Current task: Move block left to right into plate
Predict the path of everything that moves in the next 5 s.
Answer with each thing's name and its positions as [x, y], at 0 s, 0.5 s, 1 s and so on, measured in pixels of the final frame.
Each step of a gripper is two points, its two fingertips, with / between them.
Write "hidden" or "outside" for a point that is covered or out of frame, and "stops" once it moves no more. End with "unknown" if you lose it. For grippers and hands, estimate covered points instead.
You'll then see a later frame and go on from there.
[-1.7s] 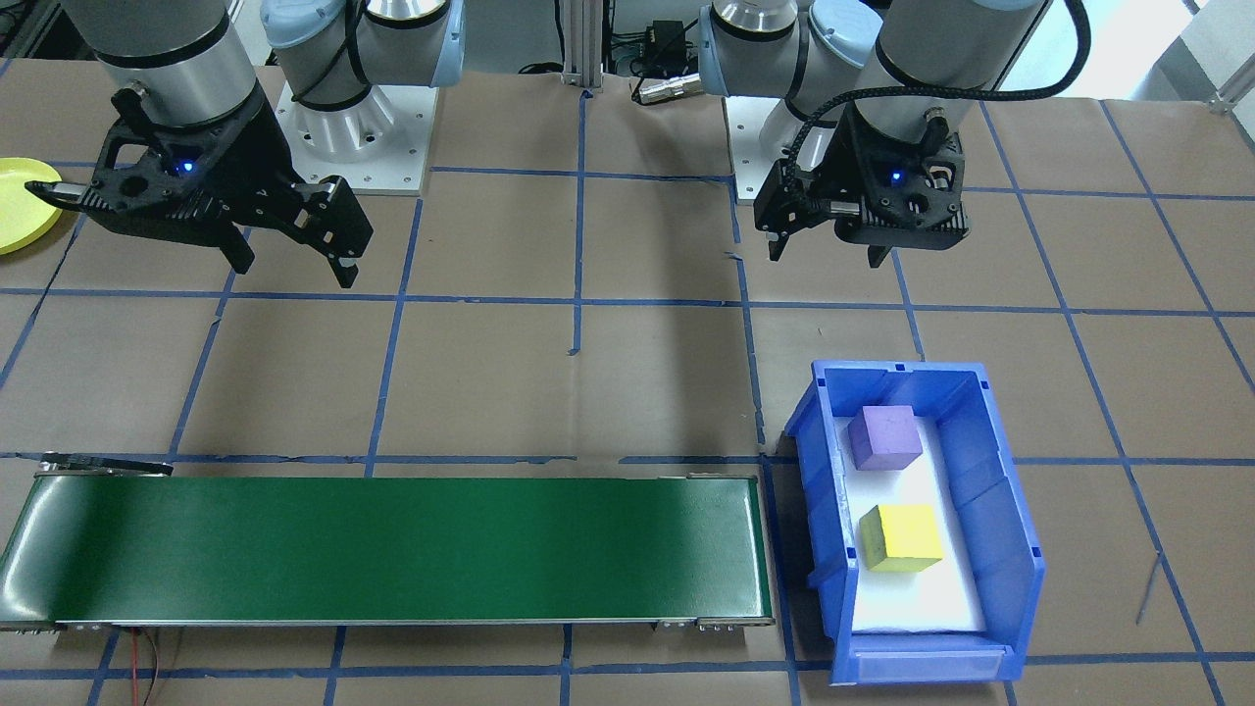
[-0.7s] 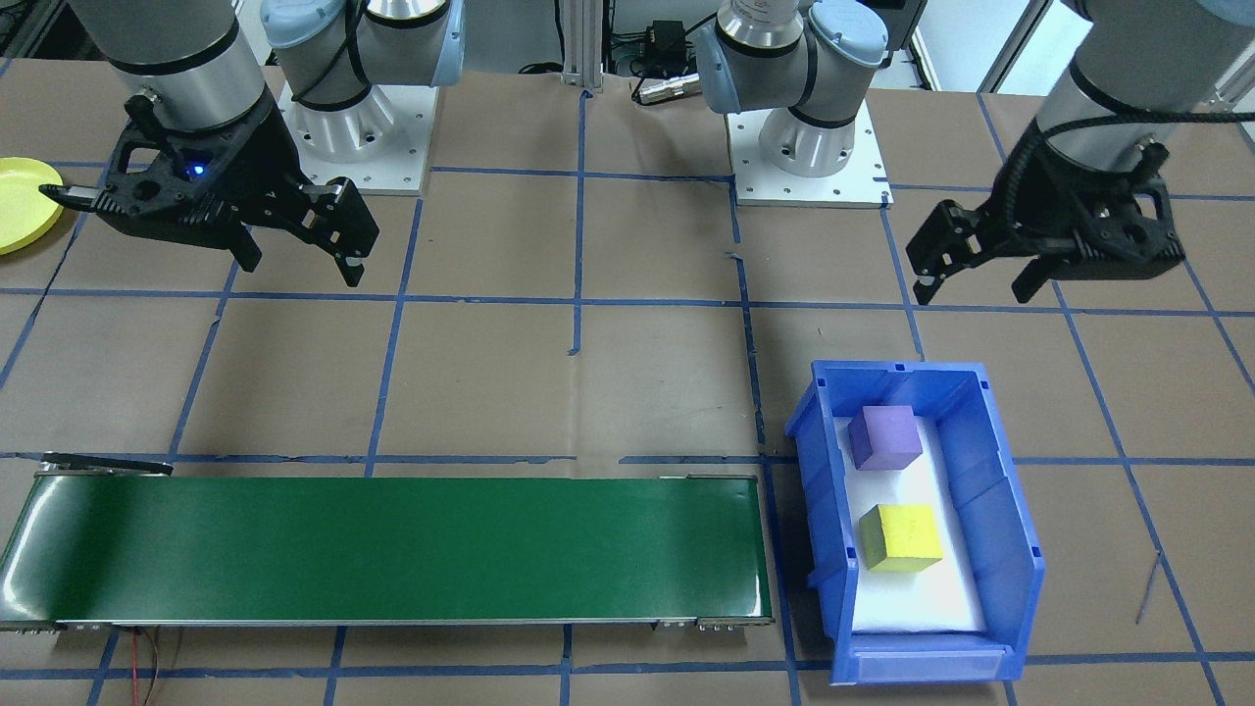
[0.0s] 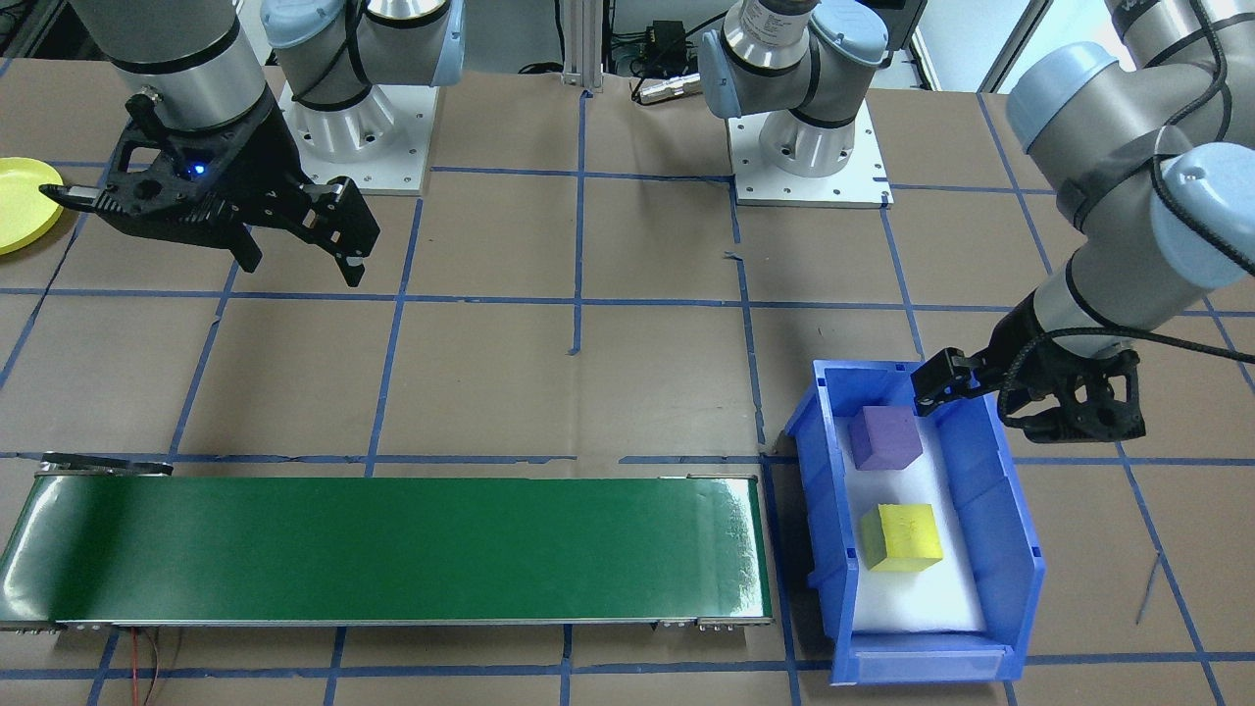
purple block: [886, 437] [886, 437] [886, 437] [888, 438] [891, 439] [894, 441] [817, 476] [717, 522] [674, 530] [643, 531] [612, 531]
robot's left gripper: [1004, 407]/[923, 409] [965, 420]/[892, 421] [942, 432]/[871, 432] [897, 449]/[865, 448] [924, 467]/[897, 467] [924, 452]/[888, 449] [786, 505]/[753, 501] [741, 537]/[658, 526] [763, 534]/[673, 526] [952, 538]/[859, 540] [982, 551]/[900, 555]

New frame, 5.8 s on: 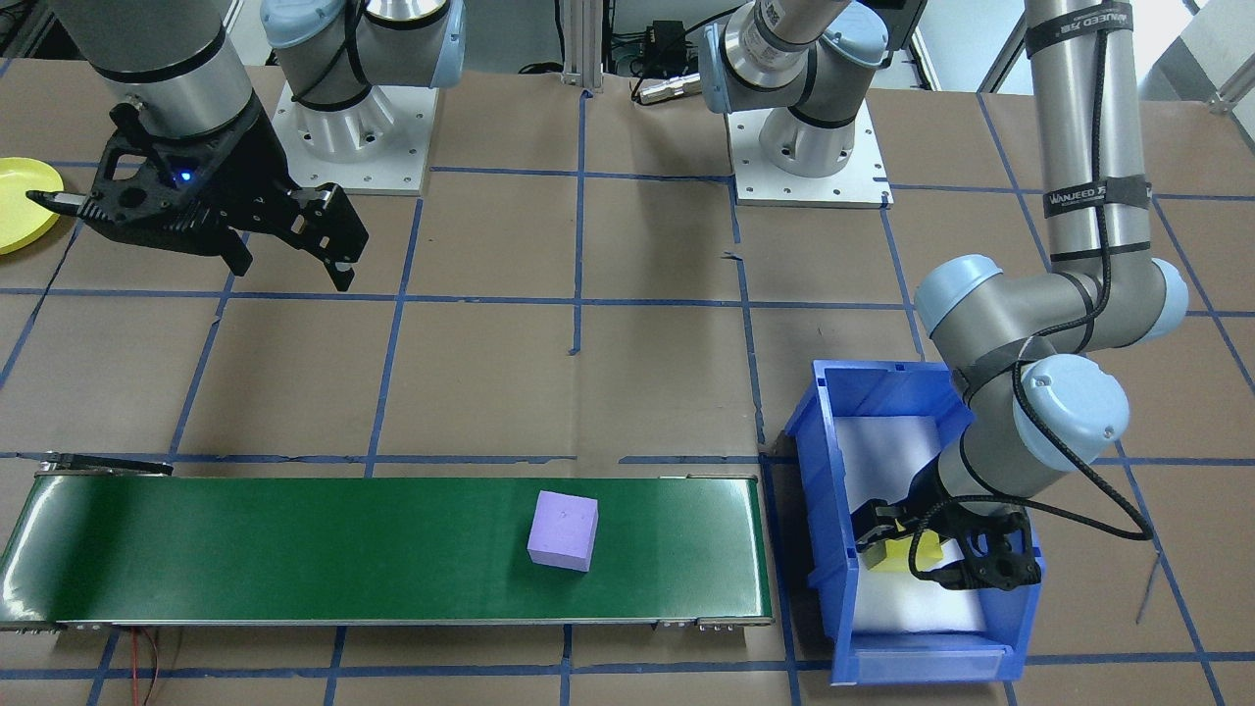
purple block: [563, 531] [533, 531] [501, 531] [469, 531] [437, 532] [407, 533] [375, 533] [342, 533] [309, 533] [279, 533] [247, 532]
yellow block: [900, 537] [930, 544] [853, 538] [763, 530] [724, 531] [707, 537] [687, 541] [656, 541] [625, 541] [594, 541] [563, 541]
robot's left gripper: [906, 547]/[876, 549] [927, 550]/[905, 552] [887, 509]/[861, 507] [759, 515]/[736, 511] [764, 542]/[690, 529] [792, 537]/[709, 526] [875, 424]/[783, 421] [926, 298]/[834, 300] [919, 270]/[826, 270] stops
robot's right gripper: [344, 284]/[249, 269] [367, 293]/[278, 278] [392, 333]/[312, 318] [364, 389]/[283, 374] [251, 440]/[167, 421] [138, 514]/[45, 508] [177, 539]/[94, 543] [189, 541]/[123, 531] [196, 530]/[132, 520] [188, 525]/[114, 525] [172, 544]/[98, 543]

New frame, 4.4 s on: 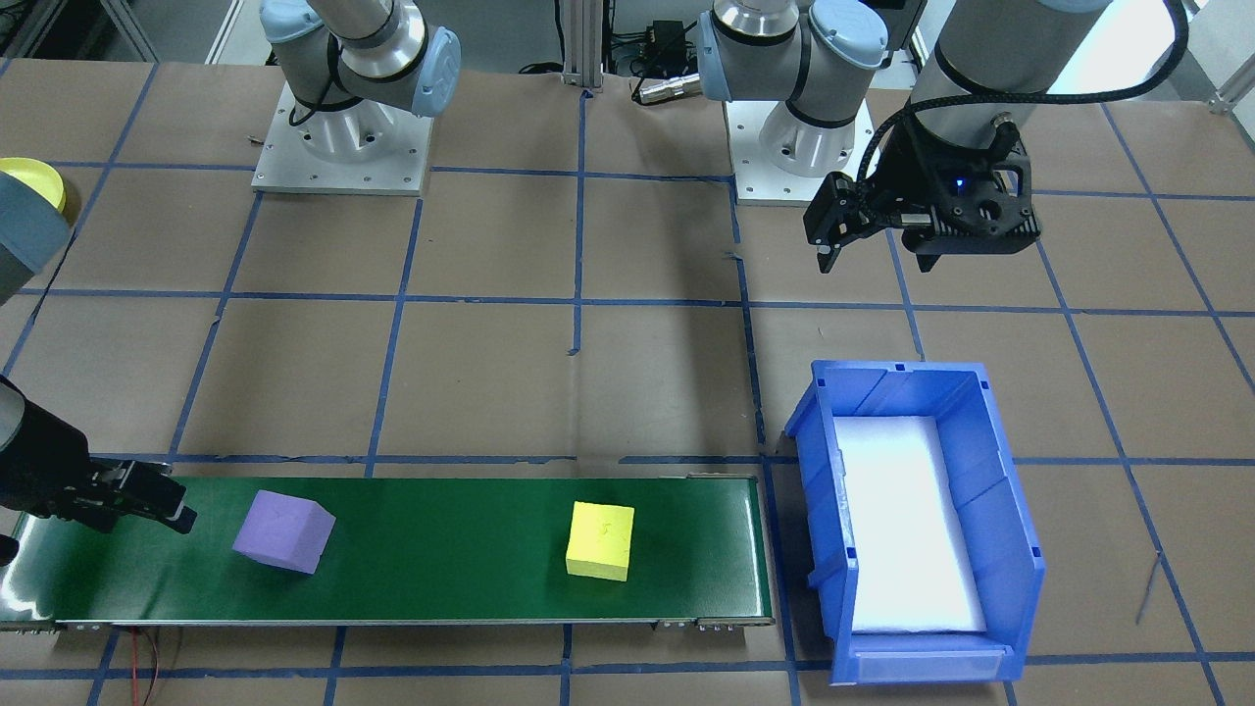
purple block: [284, 533] [253, 532] [221, 531] [189, 531] [168, 531] [148, 531] [108, 527] [49, 518] hidden hidden hidden
yellow block: [600, 541] [569, 541] [537, 541] [505, 541] [474, 541] [443, 541] [412, 541] [381, 541] [348, 541] [314, 541] [281, 541]
robot's right gripper: [191, 526]/[119, 524] [173, 540]/[98, 539] [179, 541]/[108, 538] [182, 537]/[112, 533] [182, 537]/[113, 532] [185, 537]/[119, 532] [165, 527]/[137, 524] [119, 520]/[90, 516] outside outside outside

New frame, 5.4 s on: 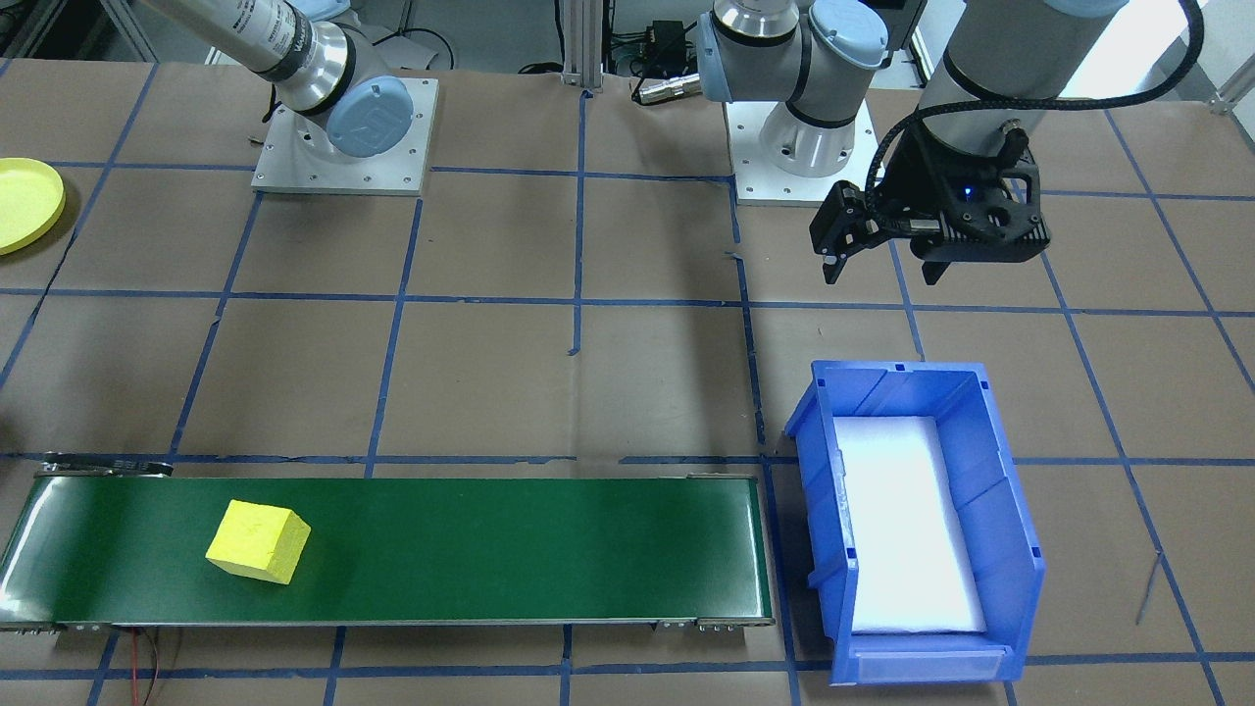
yellow block: [257, 541] [226, 541] [195, 541] [164, 541] [143, 540] [122, 538] [112, 537] hidden hidden hidden hidden
robot's right gripper: outside outside outside [80, 530]/outside [133, 550]/[58, 545] [153, 556]/[83, 552] [155, 555]/[109, 552] [139, 552]/[99, 550] [58, 503]/[5, 504] outside outside

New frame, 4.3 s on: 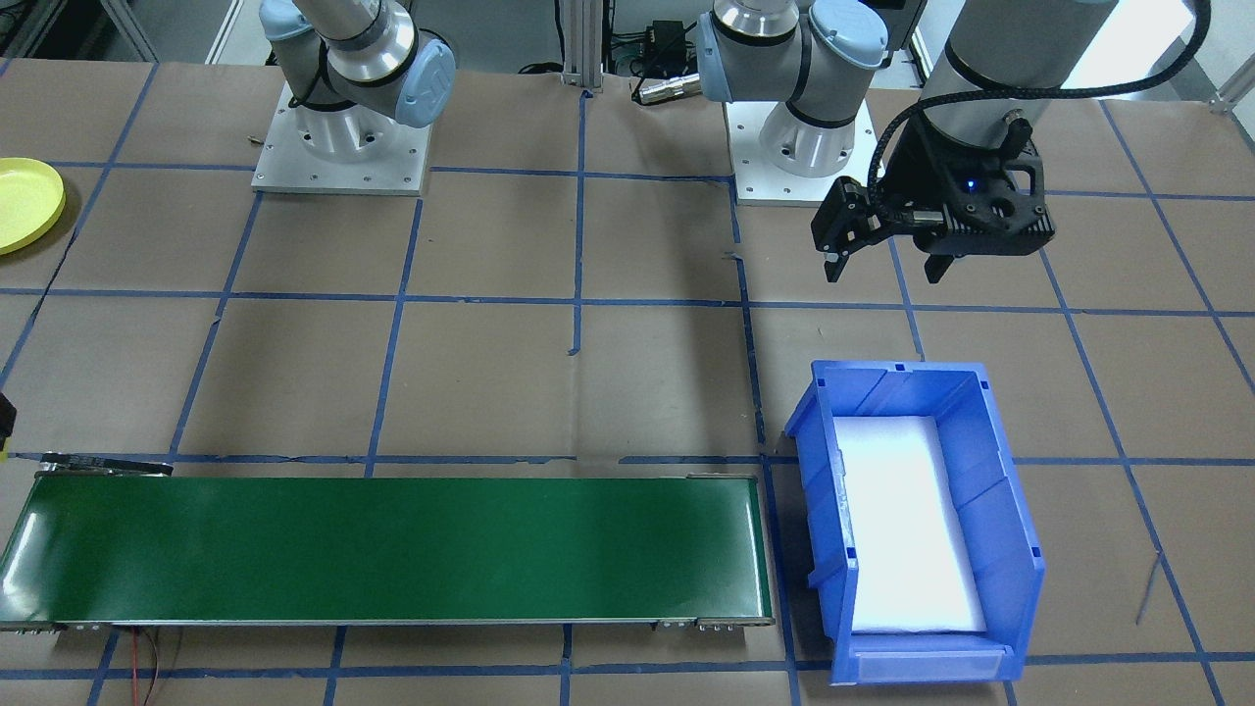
robot's left gripper: [927, 276]/[834, 276] [926, 276]/[833, 275] [926, 276]/[832, 274] [925, 276]/[832, 274] [925, 276]/[832, 275] [925, 273]/[833, 272] [921, 231]/[831, 233] [923, 220]/[833, 222] [924, 222]/[833, 224] [925, 235]/[835, 239] [923, 239]/[833, 243]
robot's right gripper: [4, 450]/outside outside outside outside outside outside outside outside [83, 202]/outside [236, 182]/[127, 185] [311, 175]/[205, 182]

